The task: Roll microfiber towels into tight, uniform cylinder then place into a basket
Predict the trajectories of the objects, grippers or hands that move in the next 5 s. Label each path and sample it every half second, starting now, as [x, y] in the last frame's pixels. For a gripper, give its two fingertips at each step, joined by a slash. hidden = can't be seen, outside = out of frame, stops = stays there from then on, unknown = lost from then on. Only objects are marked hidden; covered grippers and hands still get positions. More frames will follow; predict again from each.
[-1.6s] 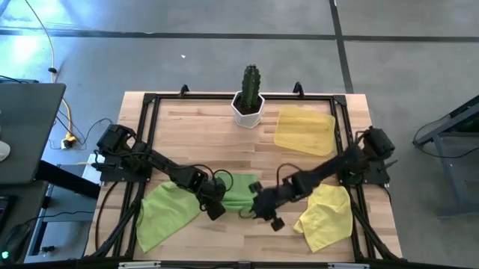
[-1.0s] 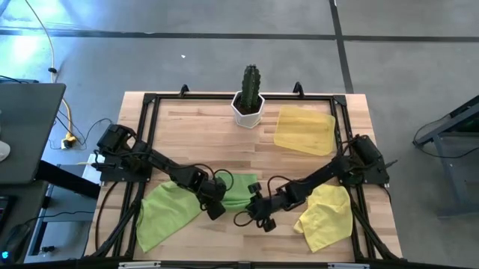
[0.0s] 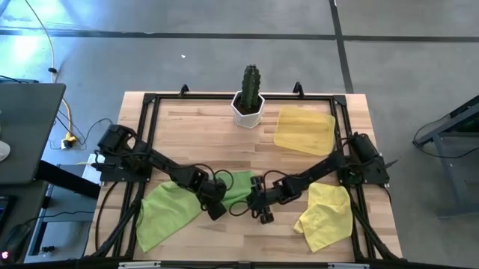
green microfiber towel: [233, 191] [231, 192] [230, 194] [232, 198] [232, 198] [232, 198] [234, 206] [236, 212] stops
robot's left gripper: [216, 209]/[216, 210] [218, 217]/[218, 219] [216, 199]/[215, 203] [218, 208]/[217, 213] [218, 208]/[217, 216] [216, 211]/[215, 219] [215, 224]/[215, 226] [217, 227]/[217, 229] stops
robot's right gripper: [250, 207]/[248, 198] [250, 202]/[250, 201] [251, 206]/[251, 206] [253, 212]/[253, 212] [252, 211]/[252, 211] [252, 213]/[252, 209] [255, 218]/[252, 213] [257, 224]/[254, 219] [256, 229]/[250, 220] [254, 224]/[253, 220] [254, 225]/[254, 225]

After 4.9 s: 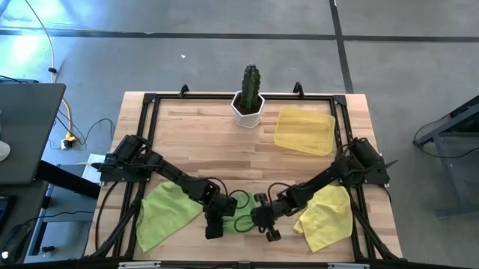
robot's left gripper: [218, 229]/[218, 231] [218, 224]/[217, 228] [221, 219]/[219, 225] [220, 213]/[218, 222] [215, 228]/[215, 230] [215, 236]/[215, 236] [216, 233]/[216, 233] stops
robot's right gripper: [255, 226]/[255, 225] [254, 223]/[254, 223] [255, 220]/[255, 220] [254, 220]/[254, 220] [253, 219]/[253, 219] [252, 217]/[251, 216] [257, 224]/[254, 216] [253, 236]/[250, 230] [252, 227]/[249, 220] [254, 228]/[251, 216] [254, 219]/[254, 216]

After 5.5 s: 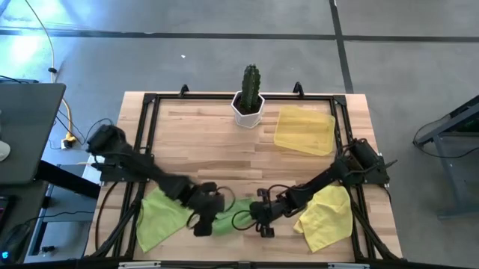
green microfiber towel: [232, 216] [230, 211] [228, 207] [227, 204] [227, 202] [228, 203] [228, 209] [228, 211] [230, 210] stops
robot's left gripper: [217, 214]/[216, 220] [221, 223]/[221, 230] [207, 214]/[207, 225] [208, 212]/[206, 222] [213, 206]/[211, 216] [212, 207]/[211, 214] [209, 224]/[208, 225] [211, 223]/[211, 223] [212, 219]/[212, 219] stops
robot's right gripper: [254, 217]/[254, 215] [252, 214]/[252, 213] [249, 214]/[249, 213] [244, 213]/[244, 212] [244, 213]/[244, 212] [245, 213]/[245, 212] [244, 214]/[244, 213] [248, 218]/[247, 217] [250, 217]/[249, 213] [249, 222]/[246, 215] [248, 225]/[247, 218]

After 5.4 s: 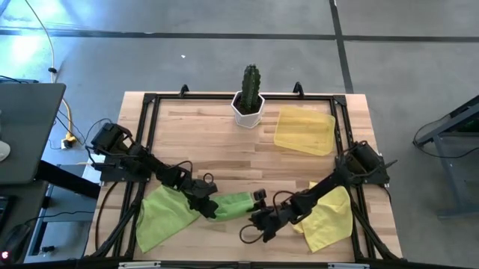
robot's left gripper: [213, 216]/[214, 216] [213, 216]/[213, 216] [214, 216]/[214, 216] [214, 216]/[214, 216] [213, 216]/[214, 217] [212, 219]/[212, 220] [216, 213]/[216, 216] [212, 219]/[210, 225] [210, 222]/[206, 230] [213, 211]/[211, 219] [214, 207]/[213, 215]
robot's right gripper: [248, 219]/[246, 212] [248, 218]/[245, 209] [247, 206]/[245, 196] [247, 209]/[244, 200] [245, 203]/[243, 194] [246, 206]/[246, 205] [251, 220]/[251, 220] [250, 216]/[250, 216] stops

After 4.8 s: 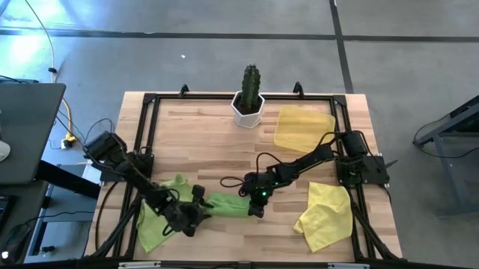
robot's left gripper: [214, 207]/[212, 215] [211, 216]/[211, 219] [210, 219]/[210, 220] [212, 217]/[212, 217] [212, 216]/[212, 216] [213, 215]/[213, 216] [214, 213]/[215, 213] [215, 213]/[215, 213] [217, 211]/[218, 214] [209, 204]/[207, 209] [209, 201]/[208, 206]
robot's right gripper: [249, 214]/[249, 214] [248, 214]/[249, 213] [245, 216]/[242, 210] [249, 222]/[247, 217] [249, 221]/[246, 213] [252, 215]/[248, 204] [249, 211]/[246, 201] [248, 208]/[245, 199] [249, 205]/[249, 205] [248, 210]/[248, 210] [250, 210]/[250, 210]

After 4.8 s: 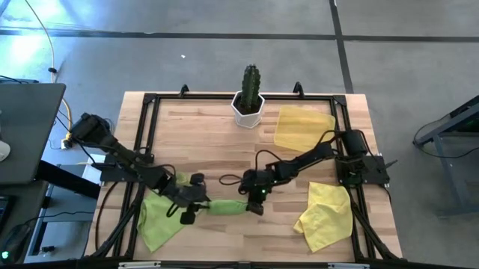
robot's left gripper: [210, 203]/[209, 208] [215, 199]/[214, 206] [219, 205]/[218, 215] [215, 204]/[214, 214] [218, 207]/[216, 218] [217, 209]/[216, 219] [215, 215]/[215, 220] [215, 218]/[215, 219] stops
robot's right gripper: [249, 209]/[249, 209] [250, 210]/[250, 210] [249, 210]/[249, 209] [249, 209]/[249, 209] [249, 209]/[249, 209] [248, 209]/[248, 208] [249, 211]/[248, 206] [247, 214]/[245, 210] [245, 215]/[243, 211] [241, 221]/[238, 213] [235, 216]/[232, 208]

